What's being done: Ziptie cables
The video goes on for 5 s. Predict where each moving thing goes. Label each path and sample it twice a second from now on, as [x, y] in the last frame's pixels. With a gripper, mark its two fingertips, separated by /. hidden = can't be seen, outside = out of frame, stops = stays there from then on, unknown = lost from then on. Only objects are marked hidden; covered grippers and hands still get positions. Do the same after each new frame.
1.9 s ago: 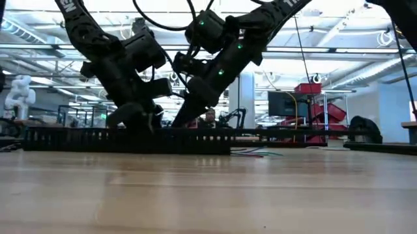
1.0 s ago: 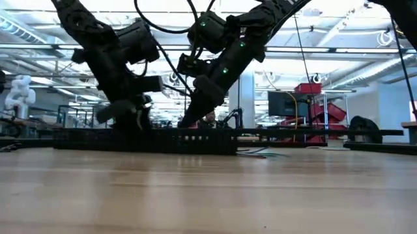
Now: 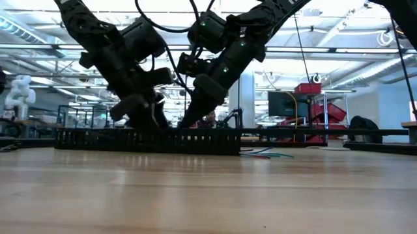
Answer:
long black duct cover: [291, 132] [285, 132] [280, 131] [277, 132] [274, 132] [282, 131] [274, 132] [272, 132] [281, 132] [294, 131] [302, 131]
bundle of coloured wires: [185, 150] [186, 150] [186, 150] [184, 150] [182, 150] [184, 150] [178, 150] [177, 150] [184, 150] [193, 150] [197, 151]
dark cable tie strap: [73, 128] [74, 128] [74, 128] [73, 128] [73, 128] [84, 130] [69, 127] [67, 127] [68, 127] [68, 128] [59, 122]
left gripper: [160, 142]/[167, 138] [162, 141]/[168, 137] [162, 141]/[169, 138] [162, 142]/[169, 138] [162, 143]/[169, 139] [163, 141]/[169, 138] [159, 139]/[165, 136] [152, 141]/[160, 138] stops
right gripper: [179, 127]/[181, 128] [175, 127]/[178, 128] [172, 127]/[175, 128] [170, 127]/[173, 128] [168, 127]/[171, 128] [172, 127]/[175, 128] [174, 127]/[177, 128] [175, 127]/[178, 128] [179, 127]/[182, 128] [184, 127]/[187, 128] [188, 127]/[191, 128]

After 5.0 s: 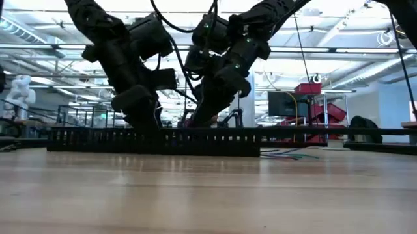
black slotted cable duct: [154, 141] [155, 141] [151, 141] [143, 141] stops
long black duct cover: [302, 131] [304, 132] [301, 132] [291, 131] [287, 131] [282, 131] [286, 132] stops
bundle of coloured wires: [197, 151] [198, 151] [195, 151] [188, 151] stops
dark cable tie strap: [59, 122] [58, 122] [54, 123] [49, 124] [48, 123] [47, 121] [47, 119] [47, 121] [46, 122] stops
left gripper: [154, 142]/[162, 138] [162, 139]/[168, 136] [165, 141]/[171, 137] [163, 145]/[170, 141] stops
right gripper: [188, 127]/[191, 128] [193, 124]/[197, 124] [193, 124]/[196, 124] [186, 127]/[189, 127] [185, 127]/[188, 127] [184, 127]/[187, 127] [184, 121]/[187, 122] [190, 116]/[192, 117] [193, 113]/[195, 114] [205, 106]/[208, 106] [241, 100]/[245, 101]

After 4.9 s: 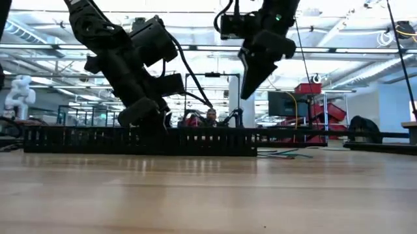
black slotted cable duct: [141, 141] [143, 141] [144, 141] [145, 141] [138, 141] [133, 141] [126, 141] stops
long black duct cover: [287, 132] [290, 132] [281, 132] [272, 131] [268, 131] [265, 131] [253, 131] [244, 131] stops
bundle of coloured wires: [184, 151] [187, 151] [188, 151] [188, 151] [183, 151] [179, 151] [173, 151] stops
dark cable tie strap: [47, 124] [49, 128] [50, 129] [51, 131] [45, 124] [41, 119] [34, 113] [27, 107] [28, 108] [37, 127] [51, 154]
left gripper: [164, 144]/[170, 140] [166, 145]/[172, 141] [166, 145]/[173, 141] [167, 145]/[174, 141] [168, 129]/[175, 126] [143, 128]/[152, 126] [130, 133]/[137, 130] [134, 130]/[139, 127] [134, 135]/[140, 132] [133, 142]/[140, 138] [131, 146]/[139, 141]
right gripper: [240, 98]/[245, 99] [242, 110]/[245, 112] [220, 118]/[223, 120] [197, 125]/[200, 127] [197, 125]/[200, 127] [197, 125]/[200, 127] [197, 125]/[200, 127] [197, 125]/[200, 127] [197, 125]/[200, 127] [196, 124]/[199, 127] [194, 124]/[196, 126]

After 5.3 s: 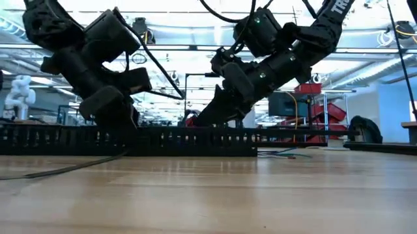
black slotted cable duct: [124, 141] [126, 141] [127, 141] [142, 140] [175, 135] [183, 141] stops
long black duct cover: [245, 131] [231, 131] [228, 131] [241, 127] [279, 116] [294, 128] [297, 131] [286, 131] [273, 131] [264, 131] [264, 130]
bundle of coloured wires: [172, 151] [174, 151] [175, 151] [188, 149] [221, 142] [233, 150] [235, 152] [232, 152] [228, 152] stops
dark cable tie strap: [60, 171] [61, 171] [61, 171] [69, 170] [95, 164] [123, 127] [121, 126] [119, 123] [120, 118] [122, 116] [123, 114]
left gripper: [130, 148]/[138, 143] [131, 148]/[139, 143] [131, 148]/[139, 143] [139, 147]/[146, 142] [161, 139]/[168, 135] [173, 132]/[178, 129] [143, 145]/[153, 140] [133, 149]/[143, 143] stops
right gripper: [192, 124]/[195, 126] [159, 123]/[162, 126] [145, 113]/[148, 116] [165, 75]/[168, 78] [183, 86]/[186, 89] [193, 93]/[196, 97] [194, 102]/[197, 105] [183, 107]/[186, 110] [169, 114]/[171, 116] [158, 122]/[161, 125] [169, 114]/[172, 117]

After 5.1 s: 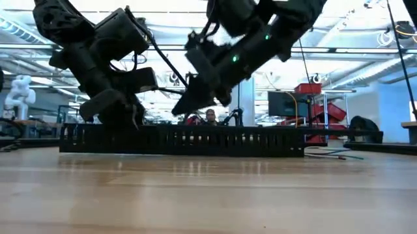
black slotted cable duct: [182, 140] [183, 139] [187, 138] [191, 139] [191, 142] [191, 142] [197, 142] [202, 141] [207, 139] [212, 136] [211, 140]
long black duct cover: [264, 130] [255, 129] [250, 128] [255, 128] [254, 130] [250, 130] [243, 130] [249, 129] [260, 127] [254, 127] [249, 129]
bundle of coloured wires: [227, 151] [228, 150] [233, 149] [238, 150] [239, 152] [239, 152] [244, 152] [250, 152] [254, 151] stops
dark cable tie strap: [123, 114] [134, 104] [143, 93] [137, 91] [132, 109] [126, 114] [138, 112] [143, 113] [151, 97] [206, 102] [202, 108]
left gripper: [136, 147]/[144, 142] [136, 145]/[144, 140] [138, 142]/[146, 138] [140, 142]/[149, 137] [140, 138]/[150, 134] [111, 149]/[125, 144] [110, 151]/[124, 146] [116, 151]/[129, 146] [122, 148]/[134, 143] [139, 141]/[146, 136] [130, 142]/[138, 138]
right gripper: [171, 112]/[174, 115] [153, 113]/[156, 115] [142, 105]/[145, 108] [154, 120]/[158, 122] [154, 124]/[157, 126] [151, 124]/[154, 126] [136, 123]/[139, 126] [139, 119]/[141, 121] [151, 103]/[153, 106] [149, 102]/[152, 105] [153, 110]/[156, 113]

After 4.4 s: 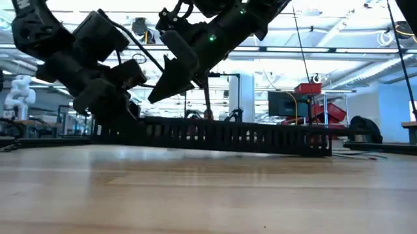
black slotted cable duct: [212, 135] [212, 139] [211, 142] [211, 142] [211, 142] [210, 142] stops
long black duct cover: [255, 126] [250, 129] [248, 130] [248, 130] [248, 130] [242, 130] [242, 130] [242, 130] [239, 130] [235, 130] [231, 130]
bundle of coloured wires: [253, 148] [254, 150] [254, 151] [254, 151] [254, 151] [251, 151] [251, 151] [251, 151] [250, 151] [248, 151] [246, 151]
dark cable tie strap: [207, 101] [203, 106] [200, 111] [200, 112] [199, 114] [201, 120] [208, 118] [208, 118] [209, 120] [212, 120] [214, 119]
left gripper: [141, 140]/[147, 136] [132, 142]/[140, 137] [123, 144]/[133, 140] [120, 148]/[131, 143] [129, 153]/[137, 146] [135, 154]/[142, 148] stops
right gripper: [148, 100]/[151, 103] [152, 108]/[155, 111] [155, 114]/[157, 117] [155, 116]/[158, 119] [158, 121]/[162, 124] [141, 124]/[144, 126] [162, 98]/[165, 101] [158, 123]/[162, 125] [153, 123]/[156, 125] [148, 123]/[150, 125] [148, 117]/[150, 120]

